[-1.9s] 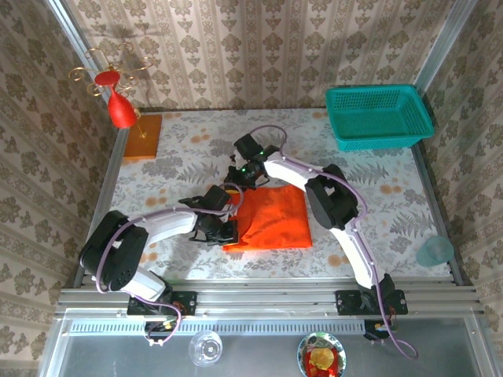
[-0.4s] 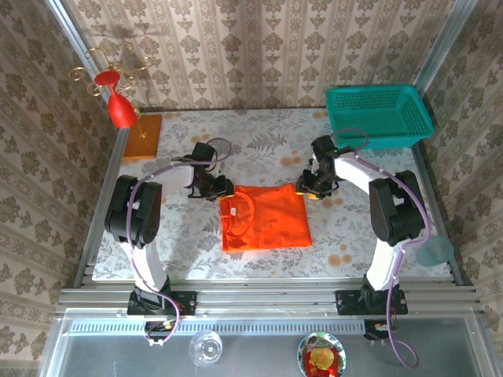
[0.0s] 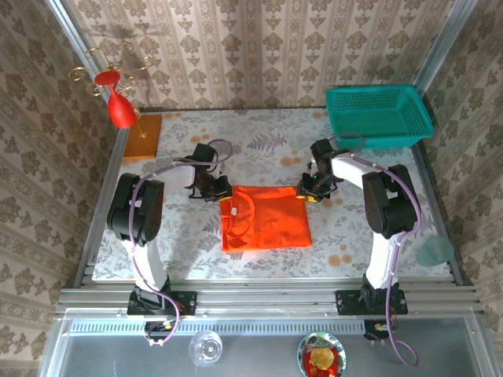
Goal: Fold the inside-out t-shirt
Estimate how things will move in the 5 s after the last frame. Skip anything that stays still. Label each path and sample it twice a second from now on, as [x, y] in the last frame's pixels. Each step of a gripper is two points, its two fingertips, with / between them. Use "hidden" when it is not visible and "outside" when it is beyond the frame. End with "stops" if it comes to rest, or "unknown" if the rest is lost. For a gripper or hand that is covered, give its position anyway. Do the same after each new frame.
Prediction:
robot's left gripper: [228, 197]/[231, 196] [226, 189]/[226, 189] [223, 200]/[225, 199] [243, 194]/[246, 194] [255, 233]/[256, 233] [254, 225]/[255, 225] [245, 236]/[245, 236] [238, 212]/[239, 212] [236, 199]/[240, 199] [223, 205]/[229, 203] [223, 200]/[229, 198]
robot's right gripper: [299, 197]/[306, 200] [301, 197]/[302, 197] [299, 195]/[304, 197] [289, 203]/[297, 206] [284, 228]/[291, 231] [272, 192]/[278, 195] [280, 191]/[285, 194] [296, 232]/[301, 235] [295, 237]/[301, 240] [261, 208]/[267, 209] [244, 202]/[253, 202]

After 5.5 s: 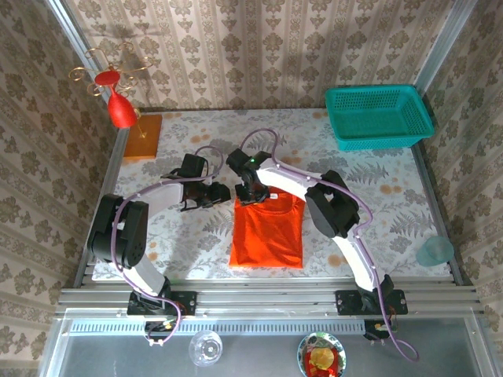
robot's left gripper: [223, 200]/[229, 198] [232, 199]/[241, 196] [237, 196]/[247, 194] [245, 194]/[249, 193] [247, 193]/[247, 193] [237, 193]/[241, 192] [238, 195]/[243, 193] [241, 193]/[246, 192] stops
robot's right gripper: [247, 204]/[254, 203] [255, 202]/[256, 202] [255, 202]/[257, 202] [255, 202]/[257, 202] [254, 202]/[258, 202] [260, 194]/[266, 194] [278, 201]/[285, 201] [287, 198]/[294, 200] [311, 204]/[320, 207] [302, 205]/[310, 208] [293, 193]/[293, 193]

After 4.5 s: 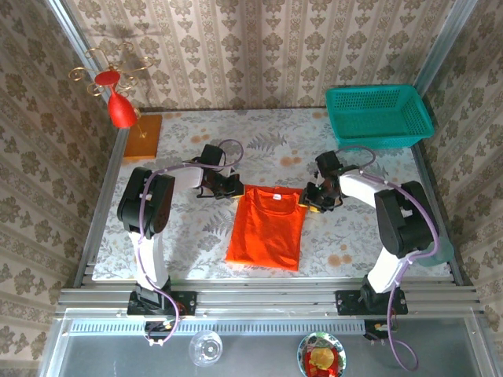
orange t-shirt: [267, 228] [267, 227] [268, 225] [270, 224] [270, 224] [270, 224] [270, 224] [269, 202] [268, 181] [267, 159] [267, 174]
robot's left gripper: [243, 194]/[243, 194] [243, 194]/[243, 194] [242, 194]/[242, 194] [242, 194]/[242, 194] [242, 194]/[242, 194] [241, 194]/[242, 194] [241, 194]/[242, 194] [241, 194]/[242, 194] [240, 191]/[240, 191] [233, 137]/[233, 137] [229, 174]/[229, 174]
robot's right gripper: [302, 204]/[310, 208] [293, 192]/[293, 192] [297, 196]/[297, 196] [299, 192]/[306, 195] [293, 191]/[301, 192] [294, 191]/[304, 192] [294, 194]/[305, 195] [295, 193]/[300, 194] [297, 189]/[298, 189] [296, 128]/[297, 128] [295, 168]/[295, 168]

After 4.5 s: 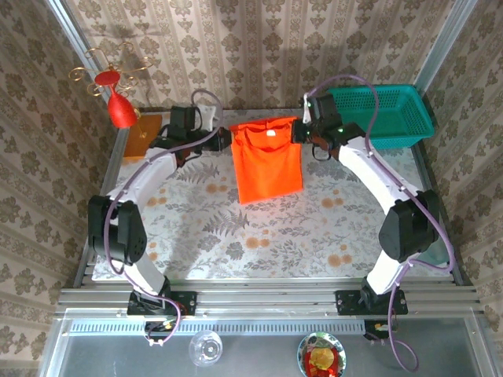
orange t-shirt: [267, 159] [267, 174] [268, 189] [269, 200] [271, 201] stops
robot's left gripper: [233, 137]/[233, 137] [229, 172]/[229, 172] [233, 193]/[233, 193] [235, 184]/[236, 184] [241, 184]/[242, 184] [234, 165]/[238, 165] [249, 208]/[249, 208] [244, 195]/[248, 196] [249, 210]/[249, 210] [249, 209]/[249, 209] [232, 187]/[236, 187]
robot's right gripper: [296, 129]/[297, 129] [295, 166]/[295, 166] [296, 192]/[297, 192] [298, 189]/[299, 189] [301, 193]/[302, 193] [302, 191]/[302, 191] [300, 184]/[301, 184] [302, 185]/[308, 186] [294, 193]/[301, 194] [295, 215]/[298, 216] [300, 199]/[306, 201]

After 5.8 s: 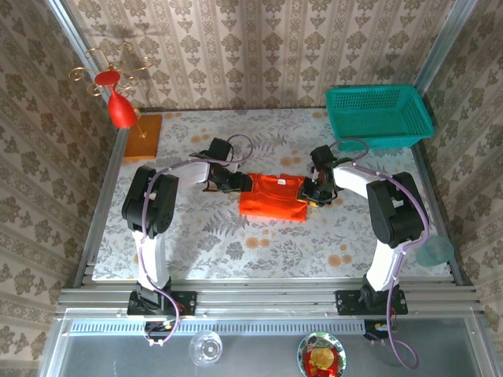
orange t-shirt: [273, 197] [275, 198] [251, 194] [215, 179] [200, 153] [185, 152] stops
robot's left gripper: [242, 190]/[251, 190] [250, 193]/[255, 193] [237, 193]/[237, 193] [192, 177]/[192, 177] [177, 153]/[178, 153] [162, 150]/[164, 151] [159, 141]/[171, 145] [155, 152]/[182, 157] [146, 193]/[174, 191] [143, 190]/[171, 186] [151, 181]/[177, 180]
robot's right gripper: [301, 200]/[309, 203] [301, 200]/[309, 203] [302, 191]/[313, 195] [315, 186]/[327, 191] [325, 187]/[336, 192] [328, 188]/[339, 193] [329, 187]/[341, 192] [332, 180]/[359, 189] [342, 187]/[370, 193] [344, 181]/[372, 185] [339, 175]/[366, 177]

